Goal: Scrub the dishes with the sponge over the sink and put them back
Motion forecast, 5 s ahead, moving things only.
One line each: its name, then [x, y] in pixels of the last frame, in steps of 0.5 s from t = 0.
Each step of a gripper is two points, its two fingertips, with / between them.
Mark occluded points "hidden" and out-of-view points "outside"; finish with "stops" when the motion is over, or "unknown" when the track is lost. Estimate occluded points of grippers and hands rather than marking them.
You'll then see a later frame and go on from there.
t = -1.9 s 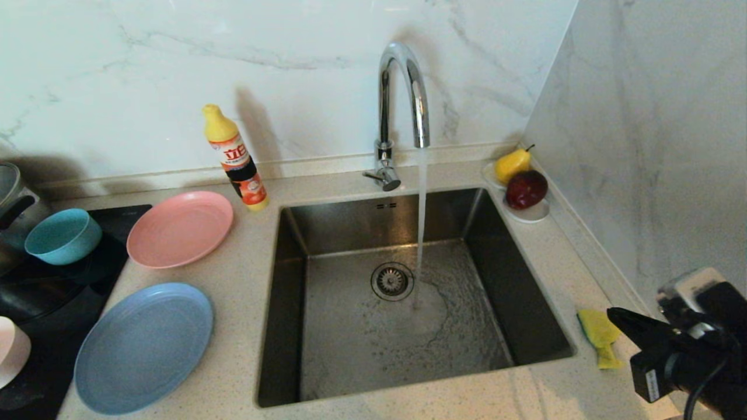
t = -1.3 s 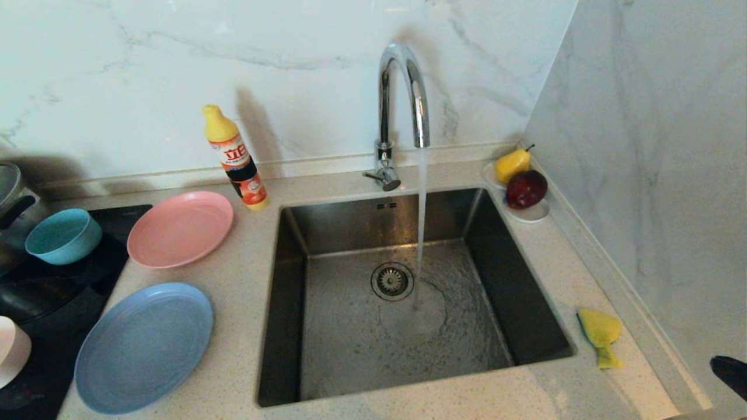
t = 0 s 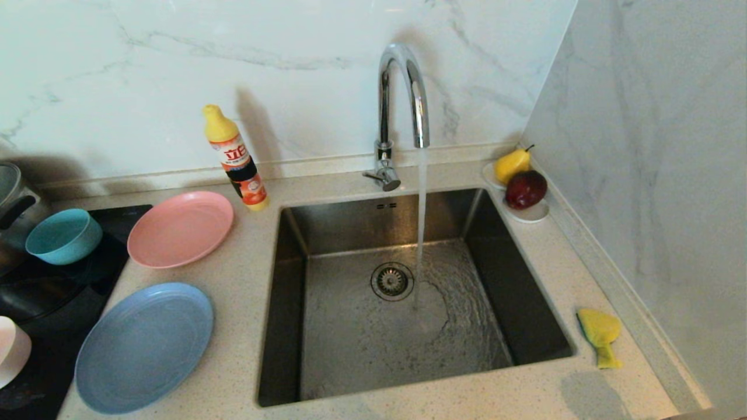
robot's left gripper: outside outside outside outside [238, 196]/[239, 196] [327, 211]/[327, 211] [352, 216]/[352, 216] [361, 200]/[362, 200] [369, 203]/[369, 203] [372, 185]/[372, 185] [378, 176]/[378, 176]

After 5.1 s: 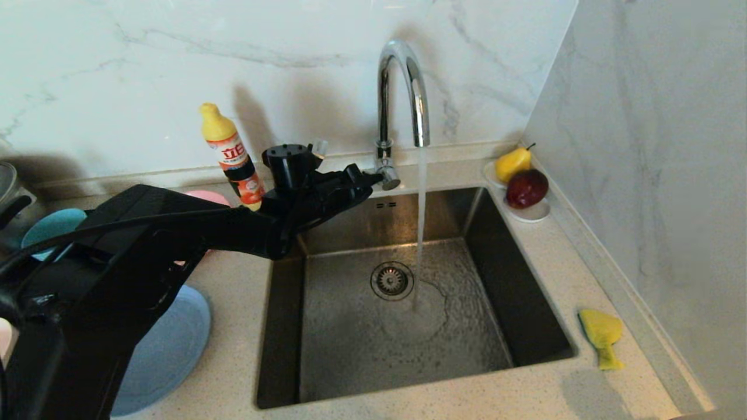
robot's left gripper: [378, 176]/[378, 175] [375, 165]/[376, 165] [374, 165]/[374, 165] [373, 161]/[374, 161] [344, 116]/[344, 116] [143, 139]/[144, 139] outside outside [29, 199]/[30, 198] [67, 235]/[68, 235] [88, 254]/[114, 239]

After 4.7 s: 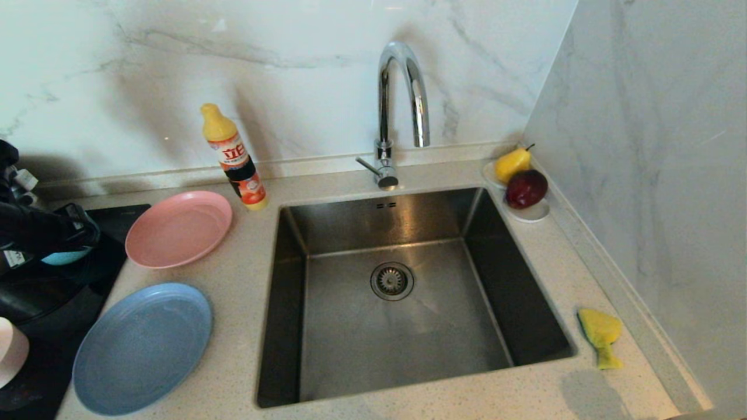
pink plate: [180, 229] [180, 229] [180, 229] [184, 227] [188, 225] [193, 222] [188, 218] [169, 211] [146, 225] [118, 284] [111, 322]
robot's left gripper: [78, 247]/[86, 243] [97, 259]/[132, 237] [112, 267]/[156, 239] [116, 259]/[164, 231] [127, 252]/[169, 228] [149, 243]/[151, 242] [141, 241]/[143, 240] [111, 229]/[112, 228] [75, 214]/[76, 213] [21, 285]/[22, 285] [31, 334]/[32, 334]

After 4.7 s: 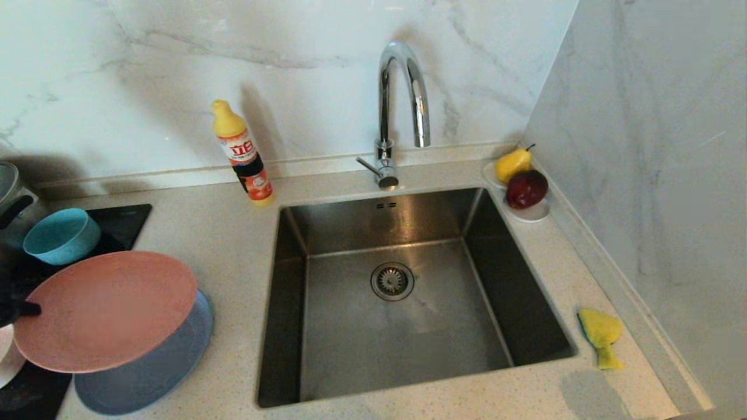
pink plate: [105, 312] [117, 331] [126, 342] [131, 341] stops
robot's left gripper: [25, 316]/[25, 316] [33, 346]/[34, 345] [57, 353]/[58, 352] [67, 361]/[68, 361] [49, 358]/[81, 342] outside/[41, 280] outside [2, 255]/[3, 254] outside/[23, 288] outside/[32, 316] outside/[39, 324]

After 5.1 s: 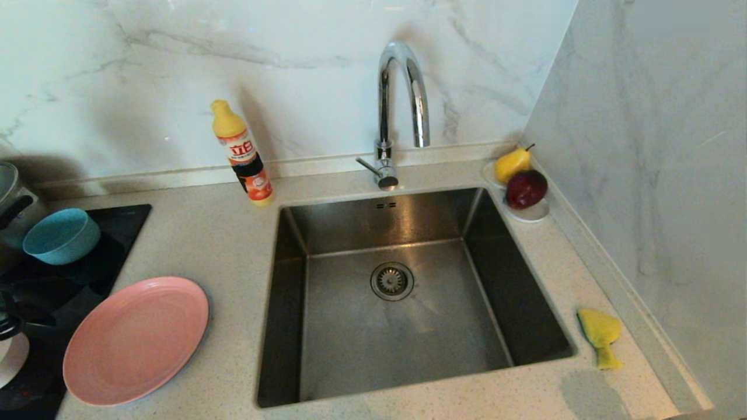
pale pink bowl: [4, 352] [4, 352] [2, 349] [0, 346] [12, 318] [69, 311] [103, 320] [114, 325] stops
robot's left gripper: outside/[41, 325] outside/[31, 333] [10, 344]/[12, 343] outside [30, 299]/[31, 298] [107, 293]/[108, 293] [142, 309]/[143, 309] [149, 314]/[150, 314] [130, 309]/[167, 301] [102, 265]/[143, 252] [104, 237]/[105, 237]

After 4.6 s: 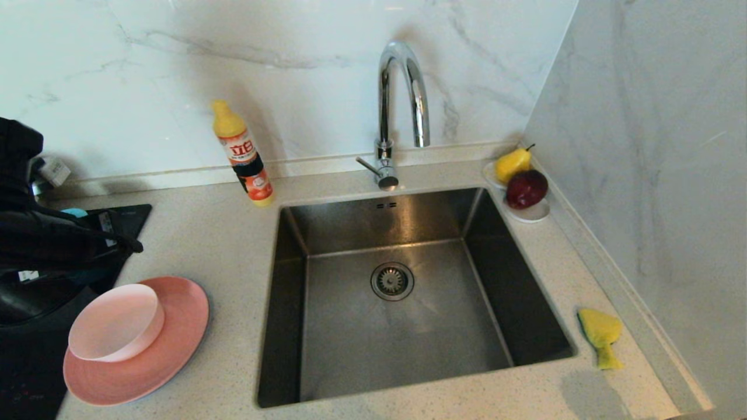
teal bowl: [62, 237] [62, 237] [62, 237] [62, 237] [62, 237] [62, 237] [62, 237] [62, 238] [55, 234] [65, 231] [97, 256]
robot's left gripper: [99, 259]/[132, 247] [104, 234]/[105, 234] [87, 216]/[115, 205] [70, 204]/[117, 183] [57, 218]/[110, 193] [59, 225]/[113, 198] [65, 238]/[119, 211] [82, 236]/[102, 227] [76, 213]/[77, 212] [97, 202]/[98, 201] [134, 236]/[136, 235]

